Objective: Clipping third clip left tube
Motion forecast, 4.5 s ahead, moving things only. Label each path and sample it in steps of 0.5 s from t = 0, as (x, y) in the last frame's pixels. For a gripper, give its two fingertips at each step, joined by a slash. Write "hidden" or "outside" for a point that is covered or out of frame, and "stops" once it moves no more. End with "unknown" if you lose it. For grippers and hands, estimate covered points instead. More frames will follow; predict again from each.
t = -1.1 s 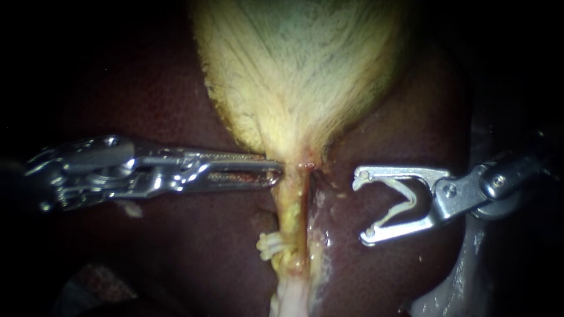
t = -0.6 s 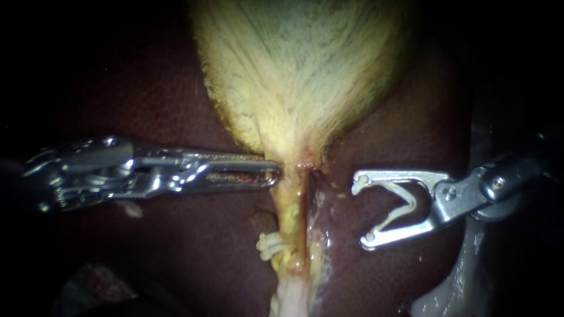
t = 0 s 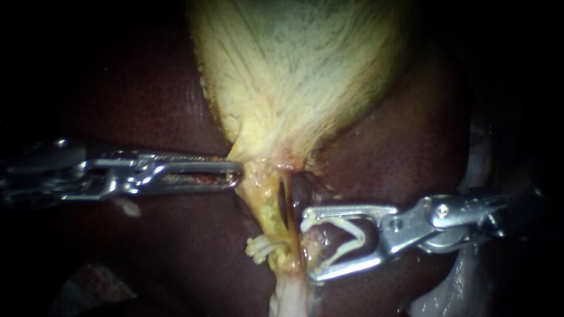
white surgical clip: (333, 241) (303, 232) (296, 229) (292, 230) (281, 237) (269, 244) (260, 248) (259, 238) (257, 229) (254, 222)
left gripper: (241, 166)/(240, 181) (233, 171)/(231, 187) (232, 175)/(229, 191) (232, 179)/(230, 194) (236, 178)/(233, 193) (240, 177)/(237, 192) stops
right gripper: (304, 213)/(312, 277) (276, 206)/(278, 266) (271, 203)/(271, 259) (269, 203)/(268, 256) (256, 210)/(258, 266) (244, 218)/(248, 275) (233, 222)/(239, 280) (232, 213)/(237, 267) (231, 211)/(234, 251) (229, 217)/(228, 233)

